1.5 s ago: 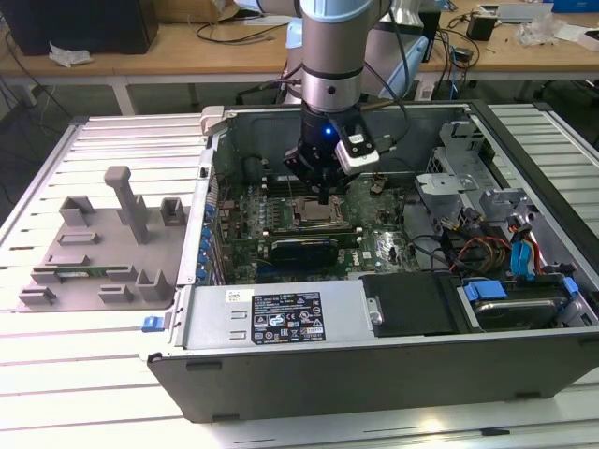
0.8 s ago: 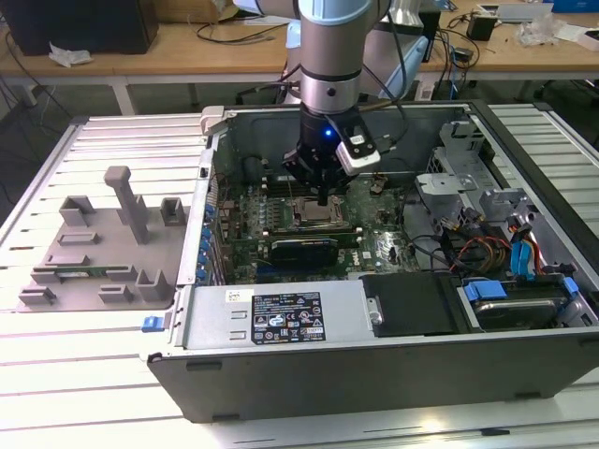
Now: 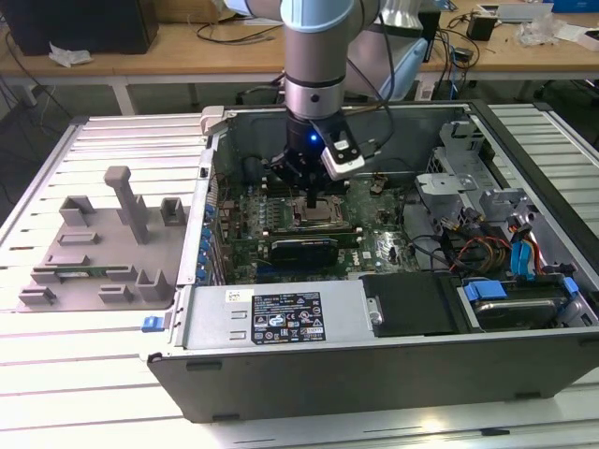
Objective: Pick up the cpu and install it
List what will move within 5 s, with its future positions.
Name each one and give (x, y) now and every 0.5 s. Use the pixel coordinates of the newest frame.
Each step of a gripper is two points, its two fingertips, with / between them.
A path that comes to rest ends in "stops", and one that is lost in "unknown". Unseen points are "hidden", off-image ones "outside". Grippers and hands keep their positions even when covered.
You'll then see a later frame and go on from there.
gripper: (312, 207)/(312, 207) (305, 210)/(304, 210) (301, 212)/(300, 212) (300, 213)/(300, 213) (300, 213)/(300, 213) (300, 213)/(300, 213) (297, 213)/(297, 213) (297, 210)/(297, 210) (297, 206)/(297, 206) (301, 206)/(301, 206) (317, 205)/(317, 205)

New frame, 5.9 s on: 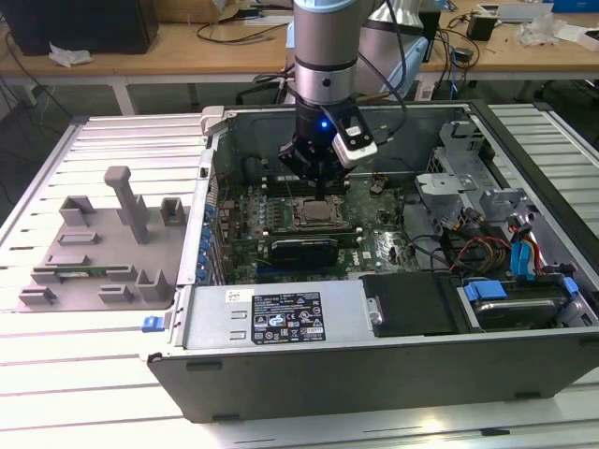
gripper: (320, 198)/(320, 198) (320, 197)/(320, 197) (320, 197)/(320, 197) (320, 197)/(320, 197) (310, 197)/(310, 197) (304, 198)/(303, 198) (297, 198)/(297, 198) (290, 198)/(290, 198) (288, 195)/(288, 195) (288, 189)/(288, 189) (285, 189)/(284, 189)

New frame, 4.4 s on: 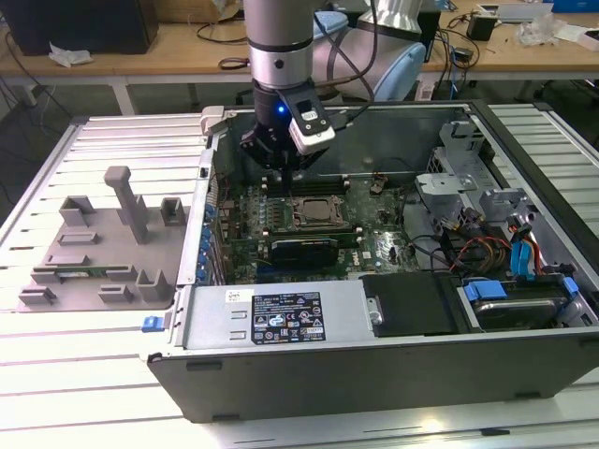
thin metal socket lever: (288, 183) (288, 183) (290, 184) (296, 185) (301, 186) (307, 187) stops
gripper: (288, 190)/(288, 190) (286, 189)/(286, 189) (278, 190)/(278, 190) (274, 180)/(274, 180) (274, 174)/(274, 174) (288, 175)/(288, 175) (302, 175)/(302, 175) (305, 176)/(304, 176) (307, 176)/(307, 176) (309, 177)/(308, 177) (310, 180)/(310, 180)

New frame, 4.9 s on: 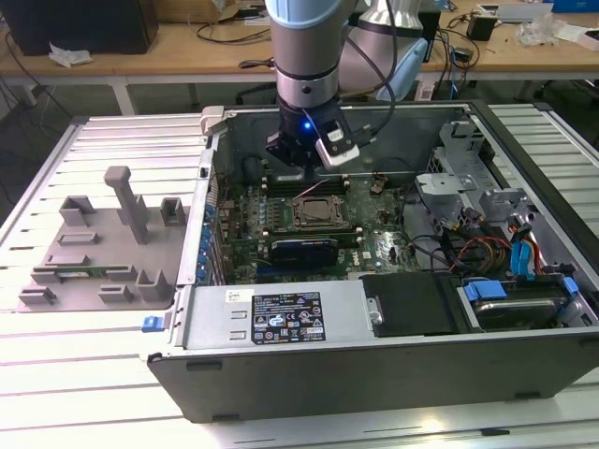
gripper: (310, 180)/(310, 180) (311, 181)/(311, 181) (313, 183)/(313, 183) (313, 187)/(313, 187) (313, 187)/(313, 187) (313, 186)/(312, 186) (315, 187)/(315, 187) stops

